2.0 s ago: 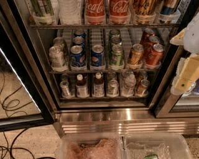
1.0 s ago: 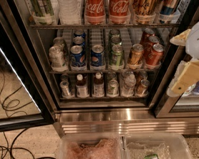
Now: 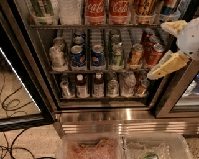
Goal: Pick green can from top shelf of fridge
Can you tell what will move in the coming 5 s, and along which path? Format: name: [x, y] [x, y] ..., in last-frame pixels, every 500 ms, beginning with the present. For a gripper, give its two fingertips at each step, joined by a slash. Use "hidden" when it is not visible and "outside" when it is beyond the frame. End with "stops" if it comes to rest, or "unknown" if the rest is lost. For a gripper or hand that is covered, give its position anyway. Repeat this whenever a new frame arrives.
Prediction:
robot gripper: [149, 76]/[162, 25] [139, 74]/[158, 25] [130, 73]/[154, 25] [125, 69]/[149, 20] [120, 66]/[143, 16] [114, 66]/[136, 15] [108, 73]/[125, 21] [100, 75]/[116, 24] [89, 84]/[108, 32] [85, 83]/[116, 36] [80, 83]/[114, 37]

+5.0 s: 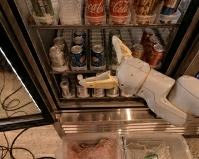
robot gripper: [80, 83]/[114, 37] [76, 79]/[112, 37] [72, 75]/[113, 40] [65, 73]/[106, 37] [58, 72]/[98, 35] [50, 71]/[90, 34] [42, 74]/[81, 36] [42, 72]/[81, 34] [41, 69]/[79, 29] [37, 64]/[73, 24] [29, 60]/[63, 21]

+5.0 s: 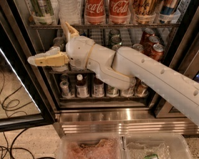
robot gripper: [29, 60]/[63, 21] [24, 58]/[59, 19] [12, 51]/[51, 10] [7, 47]/[46, 6] [7, 46]/[46, 6] [8, 45]/[46, 5] [12, 42]/[50, 2] [12, 41]/[48, 2] [15, 41]/[51, 1] [15, 40]/[50, 2] [15, 39]/[49, 1]

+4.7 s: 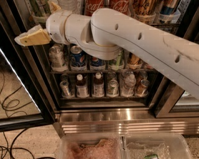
robot gripper: [16, 39]/[49, 2] [14, 39]/[49, 1] [13, 38]/[50, 0] [16, 37]/[55, 1] [27, 35]/[63, 4] [22, 35]/[59, 2] [16, 34]/[54, 0] [16, 33]/[53, 0] [18, 30]/[51, 0] [19, 28]/[49, 0] [20, 28]/[50, 0]

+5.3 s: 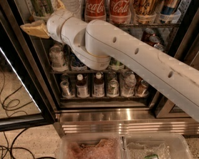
green soda can: [43, 9] [43, 9] [43, 9] [43, 9] [43, 9] [43, 9] [43, 8] [42, 7] [41, 5] [39, 2] [39, 1]
robot gripper: [21, 27]/[56, 0] [23, 25]/[59, 0] [25, 23]/[57, 0] [23, 22]/[54, 0] [23, 20]/[54, 0] [25, 17]/[54, 0] [28, 12]/[51, 0] [28, 11]/[50, 0] [27, 9]/[48, 0] [25, 6]/[47, 0] [25, 5]/[47, 0]

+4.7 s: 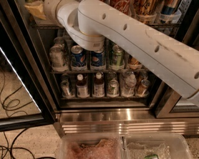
green soda can: [39, 1] [39, 1] [41, 0] [43, 1] [45, 4] [46, 8] [47, 13] [50, 19] [54, 27] [60, 39] [57, 49]
robot gripper: [25, 5]/[46, 0] [26, 5]/[47, 0] [27, 2]/[49, 0] [30, 5]/[52, 0] [31, 9]/[54, 0] [32, 16]/[55, 1] [33, 21]/[57, 5] [35, 28]/[59, 11] [40, 37]/[64, 19] [46, 49]/[69, 31] [43, 59]/[67, 40]

